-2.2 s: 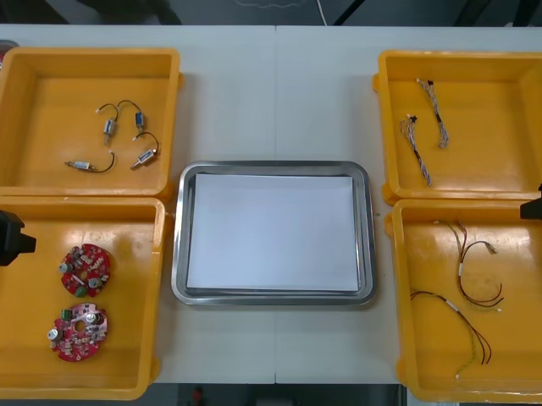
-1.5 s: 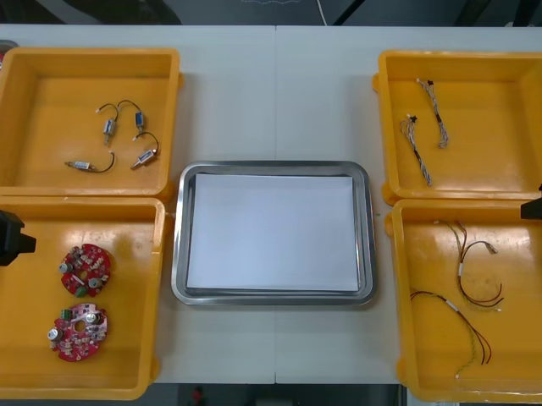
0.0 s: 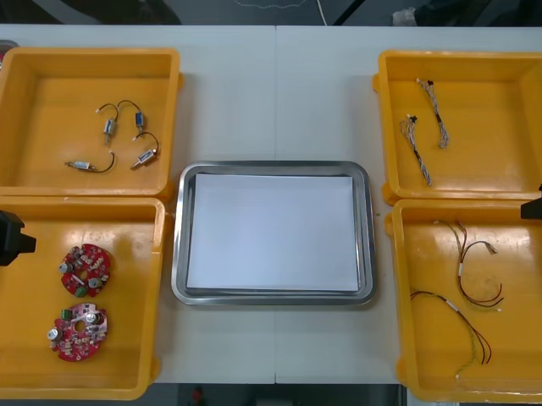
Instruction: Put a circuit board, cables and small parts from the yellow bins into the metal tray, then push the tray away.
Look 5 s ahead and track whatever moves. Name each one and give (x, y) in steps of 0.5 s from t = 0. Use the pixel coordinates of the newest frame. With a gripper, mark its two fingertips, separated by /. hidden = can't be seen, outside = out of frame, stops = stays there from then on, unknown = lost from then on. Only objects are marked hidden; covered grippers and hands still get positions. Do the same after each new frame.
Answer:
red, black and yellow cable: (471, 266) (471, 266) (471, 266) (471, 266) (471, 266) (471, 266) (471, 266) (471, 266) (471, 266) (474, 269) (483, 277)
robot's left gripper: (31, 247)/outside (31, 247)/outside (31, 247)/outside (31, 247)/outside (32, 250)/outside (48, 263)/(17, 266) (50, 305)/(20, 306) (58, 323)/(29, 324) (66, 330)/(38, 330) (67, 333)/(40, 334) (59, 336)/(50, 336)
robot's right gripper: (522, 214)/outside (522, 214)/outside (522, 214)/outside (522, 214)/outside (522, 218)/outside (511, 256)/outside (478, 272)/(508, 278) (452, 273)/(478, 279) (442, 277)/(468, 282) (449, 277)/(463, 279) (469, 289)/(470, 289)

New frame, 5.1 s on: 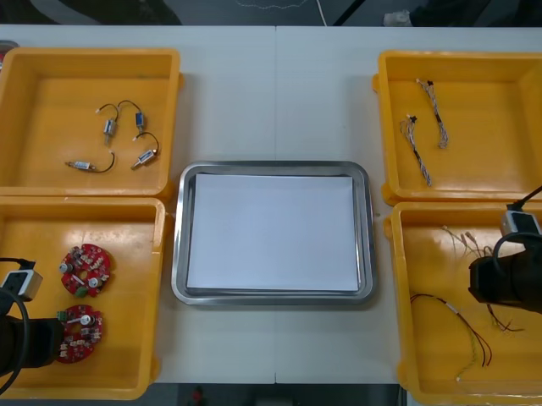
round red circuit board: (74, 333) (69, 334) (50, 293) (110, 271) (172, 250) (214, 248) (223, 255) (224, 259) stops
red, black and yellow cable: (485, 278) (527, 266) (537, 254) (516, 243) (499, 235) (499, 235) (499, 235) (498, 234) (484, 233) (418, 234) (352, 235)
robot's left gripper: (59, 336)/(50, 337) (52, 336)/(43, 336) (34, 294)/(24, 294) (84, 252)/(75, 249) (154, 244)/(147, 239) (211, 241)/(204, 236) (212, 247)/(206, 242) (218, 256)/(199, 240) (196, 235)/(173, 218) (151, 171)/(123, 163) (95, 147)/(64, 148)
robot's right gripper: (482, 287)/(483, 287) (528, 277)/(529, 277) outside (522, 247)/(522, 247) (506, 242)/(506, 242) (505, 243)/(505, 243) (505, 243)/(506, 242) (505, 243)/(506, 242) (497, 240)/(497, 240) (421, 225)/(421, 225) (343, 232)/(343, 231)

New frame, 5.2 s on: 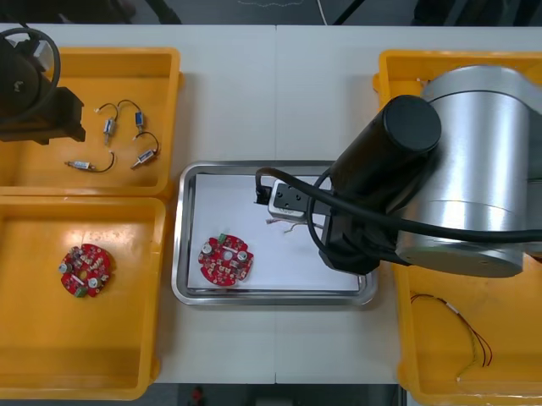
red, black and yellow cable: (326, 235) (319, 243) (311, 250) (305, 256) stops
small solenoid with black lead: (89, 165) (89, 165) (89, 165) (89, 164) (87, 158) (85, 153) (96, 148) (137, 157) (191, 185) (207, 203) (209, 211)
robot's left gripper: (81, 140)/(50, 143) (76, 143)/(52, 162) (84, 149)/(64, 167) (97, 162)/(77, 178) (94, 165)/(83, 174) (88, 164)/(82, 168) (87, 145)/(80, 149) (147, 154)/(138, 157) (199, 183)/(191, 184) (214, 201)/(207, 202) (226, 204)/(200, 206)
robot's right gripper: (333, 231)/(333, 231) (317, 254)/(317, 253) (315, 261)/(315, 261) (314, 275)/(317, 248) (331, 251)/(336, 222) (333, 194)/(345, 164) (391, 135)/(414, 110) (446, 123)/(474, 104) (467, 136)/(495, 125) (464, 107)/(494, 101) (448, 105)/(475, 102)

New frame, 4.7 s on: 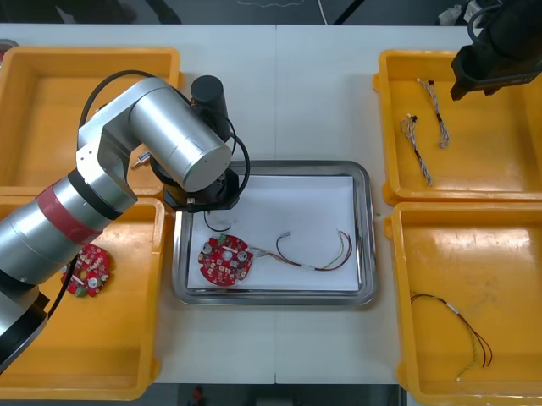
twisted black and white cable: (435, 113) (435, 113) (435, 113) (435, 113) (435, 113) (435, 114) (460, 114) (464, 97) (417, 98) (360, 137) (305, 184)
small solenoid with black lead: (109, 124) (109, 124) (109, 124) (109, 124) (109, 124) (109, 124) (109, 124) (109, 124) (103, 121) (94, 117) (86, 113)
robot's left gripper: (215, 205)/(208, 206) (226, 203)/(200, 205) (217, 182)/(189, 186) (157, 144)/(127, 145) (124, 127)/(97, 127) (119, 109)/(94, 109) (123, 119)/(99, 115) (119, 127)/(95, 124) (114, 128)/(99, 127) (108, 133)/(100, 132) (94, 124)/(85, 123)
robot's right gripper: (454, 100)/(482, 96) (444, 112)/(470, 111) (434, 124)/(458, 126) (426, 126)/(449, 128) (426, 132)/(449, 134) (434, 132)/(434, 132) (466, 121)/(466, 121) (478, 98)/(478, 98) (434, 94)/(434, 94) (353, 145)/(354, 145) (308, 180)/(308, 180)

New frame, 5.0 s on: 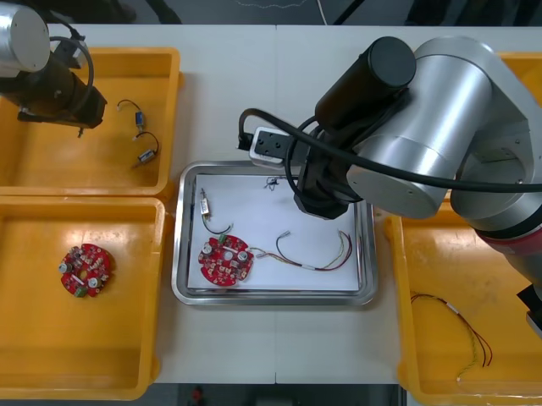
twisted black and white cable: (305, 184) (303, 192) (301, 200) stops
small solenoid with black lead: (86, 113) (95, 113) (105, 113) (108, 116) (108, 120) (147, 140) (185, 160) (223, 180) hidden hidden hidden
robot's left gripper: (94, 124)/(85, 123) (98, 121)/(89, 119) (116, 128)/(106, 125) (116, 130)/(106, 129) (117, 132)/(106, 131) (124, 130)/(113, 128) (183, 157)/(173, 157) (229, 189)/(219, 188) (245, 204)/(236, 203) (252, 200)/(231, 197) (251, 192)/(224, 189)
robot's right gripper: (308, 180)/(308, 180) (299, 191)/(299, 191) (317, 194)/(317, 194) (319, 204)/(320, 190) (341, 215)/(342, 187) (351, 174)/(368, 146) (425, 189)/(453, 177) (493, 202)/(527, 199) (511, 221)/outside (515, 229)/outside (515, 229)/outside

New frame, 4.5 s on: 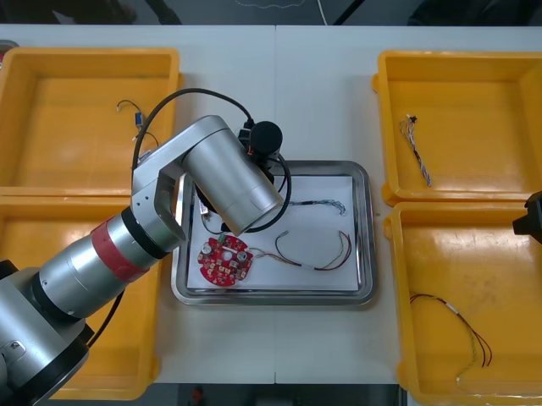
round red circuit board: (225, 261) (225, 261) (225, 261) (225, 261) (225, 261) (225, 261) (225, 261) (225, 261) (225, 261) (224, 245) (225, 218)
red, black and yellow cable: (305, 254) (305, 254) (305, 254) (305, 254) (305, 254) (305, 254) (305, 254) (305, 254) (305, 254) (302, 237) (302, 210)
small solenoid with black lead: (209, 211) (209, 211) (209, 211) (209, 211) (209, 211) (209, 211) (209, 211) (209, 211) (209, 211) (208, 197) (210, 172)
twisted black and white cable: (302, 203) (302, 203) (302, 203) (302, 203) (302, 203) (302, 203) (302, 203) (302, 203) (302, 203) (299, 188) (299, 164)
small solenoid with black lead: hidden hidden (242, 195) (242, 195) (242, 195) (242, 195) (242, 195) (242, 195) (242, 195) (240, 181) (241, 157)
metal tray with white liner: (274, 233) (274, 233) (274, 233) (274, 233) (274, 233) (274, 233) (274, 233) (274, 233) (274, 233) (272, 216) (273, 189)
robot's left gripper: (252, 200)/(231, 197) (251, 192)/(224, 189) (216, 159)/(185, 161) (148, 137)/(116, 144) (91, 176)/(59, 178) (49, 219)/(15, 222) (26, 238)/outside (31, 240)/outside stops
robot's right gripper: (515, 229)/outside (515, 229)/outside (492, 228)/(524, 223) (398, 240)/(421, 221) (323, 279)/(339, 251) (276, 303)/(284, 272) (286, 312)/(287, 282) (277, 316)/(277, 287) (277, 308)/(277, 292) (275, 292)/(275, 283) (275, 254)/(275, 247)

